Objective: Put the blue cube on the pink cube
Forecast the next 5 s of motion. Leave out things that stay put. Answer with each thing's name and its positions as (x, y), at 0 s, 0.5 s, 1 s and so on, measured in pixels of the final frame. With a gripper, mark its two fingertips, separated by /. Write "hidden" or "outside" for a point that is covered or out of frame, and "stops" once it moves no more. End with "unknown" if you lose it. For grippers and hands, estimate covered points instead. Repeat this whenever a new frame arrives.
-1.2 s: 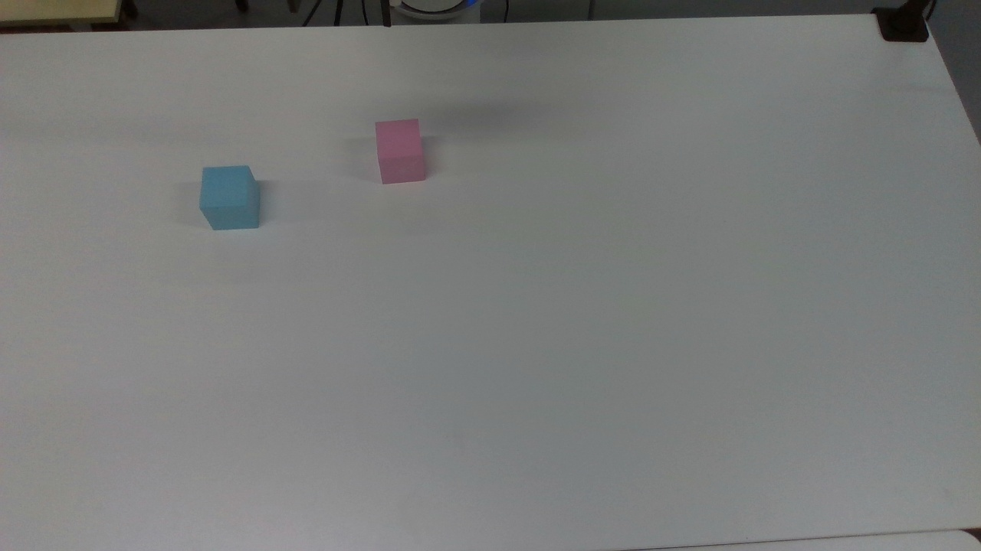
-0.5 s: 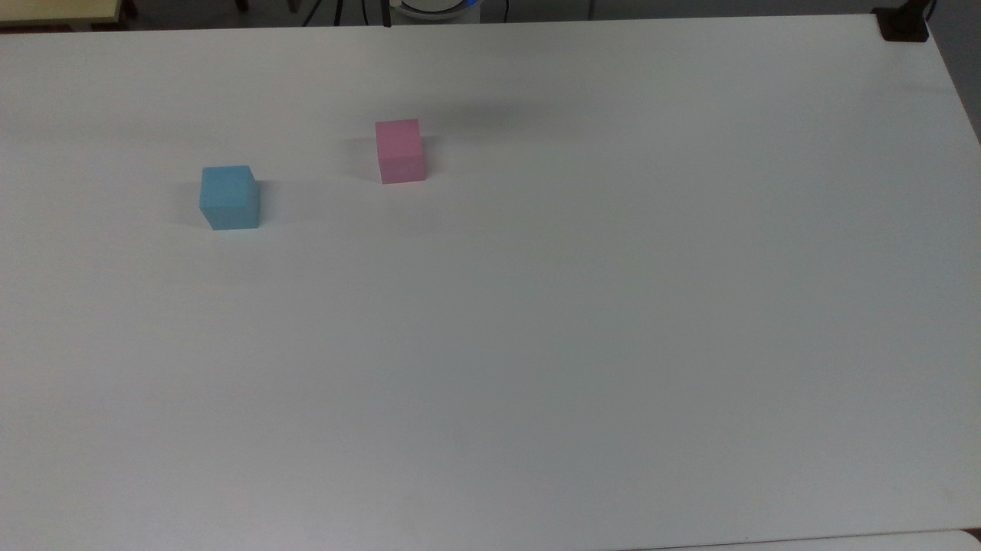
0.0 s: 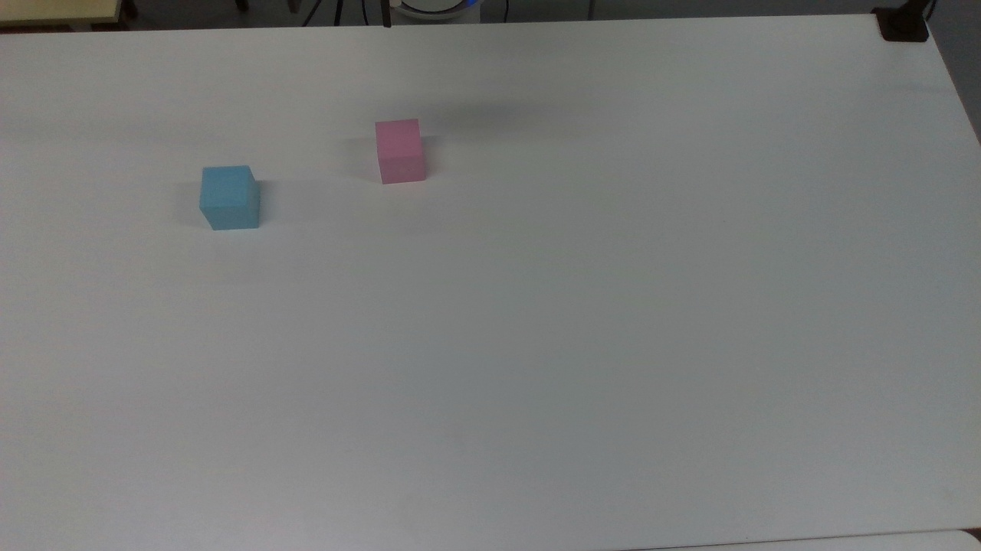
blue cube: (230, 197) (230, 197) (230, 197) (230, 197) (230, 197) (231, 195) (250, 166) (339, 75) (391, 100) (400, 121) (400, 124)
gripper: (299, 11)/(383, 24) (275, 17)/(360, 21) (180, 45)/(264, 46) (185, 137)/(257, 138) (187, 179)/(256, 181) (198, 190)/(261, 191) (220, 162)/(261, 162) (317, 68)/(359, 63) (377, 100)/(415, 96) (378, 119)/(417, 117) (362, 119)/(428, 115)

